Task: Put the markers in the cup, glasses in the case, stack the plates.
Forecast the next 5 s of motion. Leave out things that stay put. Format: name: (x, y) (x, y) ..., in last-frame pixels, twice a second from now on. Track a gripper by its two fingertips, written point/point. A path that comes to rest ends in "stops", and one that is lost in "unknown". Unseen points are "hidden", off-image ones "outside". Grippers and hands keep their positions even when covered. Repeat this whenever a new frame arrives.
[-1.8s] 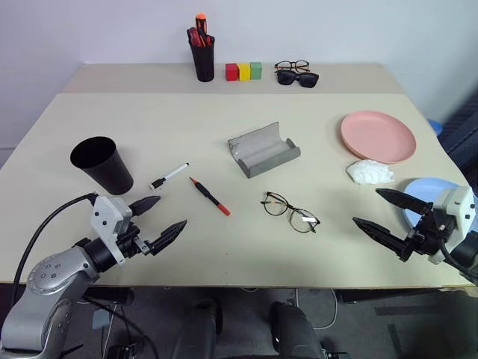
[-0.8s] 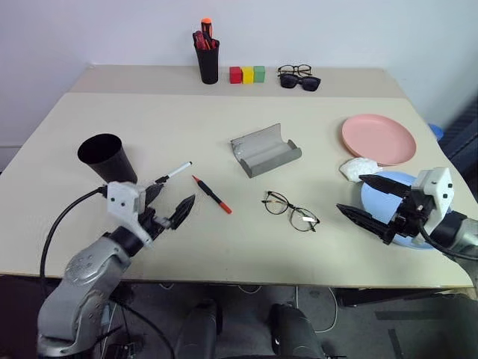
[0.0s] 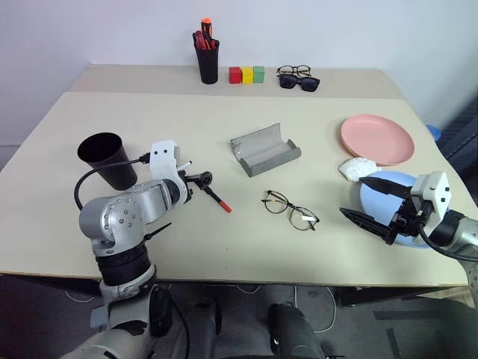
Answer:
red and black marker: (212, 194) (212, 194) (212, 194) (203, 160) (109, 72) (69, 85) hidden hidden hidden (109, 153) (109, 153)
left gripper: (172, 169)/(210, 176) (180, 180)/(212, 182) (187, 191)/(215, 188) (198, 142)/(205, 142) (104, 51)/(113, 51) (56, 61)/(66, 61) (80, 89)/(111, 89) (103, 117)/(155, 118) (147, 138)/(182, 153) (159, 157)/(184, 172) (165, 169)/(177, 176)
right gripper: (359, 179)/(339, 208) (358, 178)/(338, 208) (356, 177)/(336, 207) (348, 168)/(329, 198) (325, 156)/(307, 185) (290, 142)/(278, 177) (290, 144)/(278, 179) (291, 147)/(278, 181) (294, 149)/(280, 181) (301, 151)/(284, 182) (304, 150)/(285, 181)

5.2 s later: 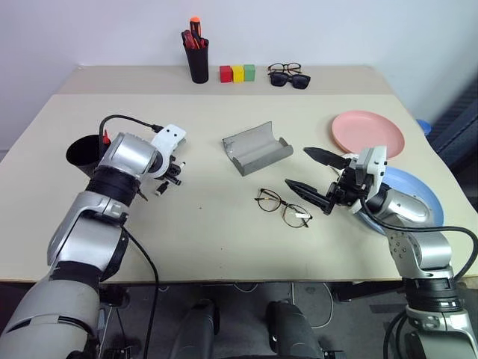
white marker with black cap: (170, 179) (138, 148) (84, 108) hidden (111, 158) stops
gray glasses case: (257, 149) (259, 149) (259, 149) (259, 149) (263, 150) (264, 149) (266, 148) (261, 156) (232, 179) (221, 197) (229, 209)
round thin-framed glasses: (283, 208) (285, 208) (285, 208) (285, 208) (288, 209) (289, 209) (290, 209) (290, 209) (291, 210) (294, 218) (294, 218)
left gripper: (170, 173)/(176, 177) (134, 136)/(142, 138) (75, 92)/(84, 91) (71, 124)/(103, 123) (196, 108)/(220, 120) (226, 133)/(246, 146) (258, 159)/(267, 165) (255, 170)/(261, 175) (220, 196)/(225, 202) (205, 214)/(208, 221) (210, 224)/(214, 230)
right gripper: (303, 149)/(285, 179) (300, 147)/(282, 177) (296, 144)/(278, 174) (297, 144)/(278, 174) (330, 168)/(309, 195) (358, 178)/(332, 205) (382, 185)/(350, 212) (378, 181)/(346, 208) (362, 183)/(333, 211) (360, 185)/(332, 212) (361, 188)/(332, 214)

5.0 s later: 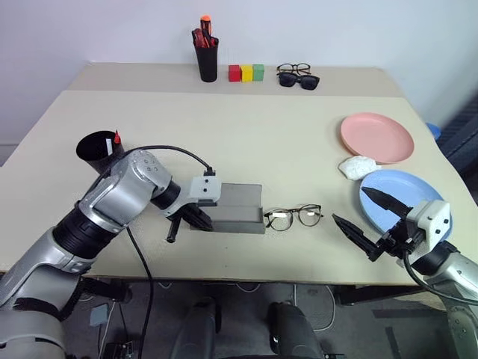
white marker with black cap: (111, 156) (111, 156) (111, 156) (111, 156) (111, 156) (105, 159) stops
gray glasses case: (229, 209) (260, 188) (258, 188) (255, 188) (259, 191) (255, 190) stops
round thin-framed glasses: (294, 218) (320, 212) (320, 212) (320, 212) (320, 212) (318, 209) (318, 210) (315, 212) (323, 209) (332, 171) (269, 170)
left gripper: (210, 224)/(214, 230) (249, 206)/(253, 212) (245, 204)/(249, 210) (241, 203)/(244, 209) (249, 197)/(250, 215) (249, 174)/(254, 202) (231, 175)/(238, 204) (221, 178)/(233, 205) (219, 176)/(232, 201) (222, 167)/(237, 191) (191, 188)/(202, 215)
right gripper: (361, 188)/(332, 214) (363, 185)/(333, 212) (363, 188)/(333, 215) (364, 191)/(333, 217) (361, 186)/(333, 215) (328, 195)/(309, 221) (317, 198)/(306, 217) (314, 203)/(314, 209) (323, 200)/(322, 204) (332, 166)/(331, 170) (269, 165)/(268, 170)

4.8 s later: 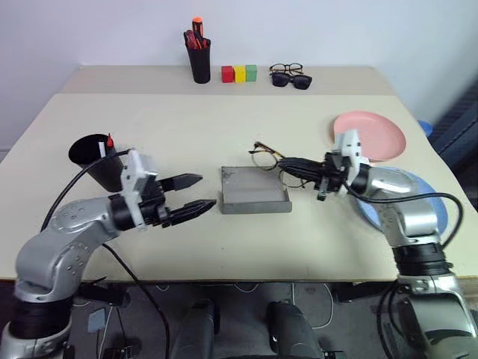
gray glasses case: (255, 190) (254, 190) (256, 191) (258, 191) (260, 192) (260, 192) (260, 193) (261, 193) (262, 198) (263, 203) (262, 203)
round thin-framed glasses: (279, 165) (255, 178) (258, 189) (260, 191) (261, 192) (261, 192) (261, 193) (261, 193) hidden hidden hidden
left gripper: (203, 177)/(217, 201) (173, 204)/(179, 236) (172, 167)/(184, 194) (206, 138)/(210, 146) (240, 157)/(241, 161) (246, 164)/(248, 167) (247, 164)/(249, 168) (247, 165)/(249, 169) (259, 174)/(261, 178) (273, 179)/(275, 183) (280, 181)/(282, 199)
right gripper: (279, 160)/(278, 165) (254, 174)/(253, 177) (279, 170)/(267, 192) (347, 197)/(328, 225) (368, 208)/(345, 237) (367, 208)/(344, 237) (365, 208)/(341, 235) (362, 207)/(338, 234) (365, 204)/(341, 228) (369, 200)/(344, 221) (374, 201)/(348, 220)

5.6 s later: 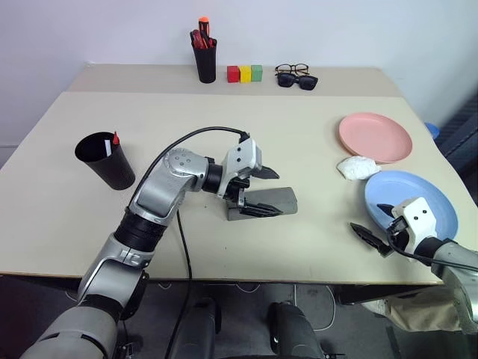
red and black marker: (118, 153) (118, 153) (118, 153) (118, 153) (112, 156) (111, 157) (109, 158) stops
white marker with black cap: (111, 157) (111, 157) (111, 157) (111, 157) (104, 160) (103, 160) (101, 162) stops
blue plate: (412, 208) (412, 207) (413, 203) (422, 157) (393, 118) (373, 120) (369, 132) stops
crumpled white tissue: (358, 167) (358, 167) (358, 167) (358, 167) (354, 165) (353, 165) (351, 164) (349, 164) (347, 164) (353, 139) (366, 106)
left gripper: (280, 177)/(283, 212) (282, 179)/(286, 215) (281, 180)/(286, 215) (282, 179)/(288, 215) (276, 180)/(286, 214) (261, 176)/(275, 210) (255, 175)/(271, 208) (253, 175)/(269, 207) (251, 176)/(268, 207) stops
right gripper: (376, 204)/(350, 222) (373, 212)/(365, 218) (379, 210)/(375, 213) (385, 168)/(379, 171) (360, 133)/(355, 137) (343, 131)/(339, 135) (340, 141)/(335, 146) (340, 150)/(334, 155) (339, 159)/(333, 163) (348, 138)/(342, 142) (366, 98)/(358, 102)

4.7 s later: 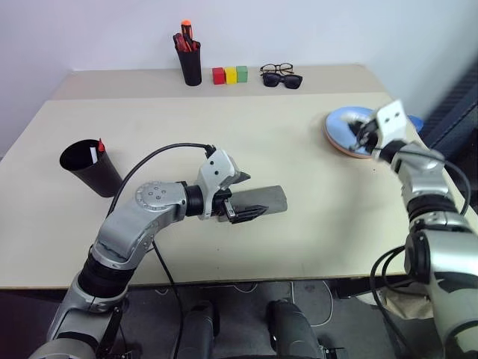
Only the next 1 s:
crumpled white tissue: (357, 122) (360, 122) (357, 140)
left gripper: (251, 177)/(269, 207) (246, 176)/(266, 206) (227, 174)/(249, 201)
right gripper: (354, 121)/(349, 125) (371, 97)/(355, 103) (379, 139)/(360, 151)

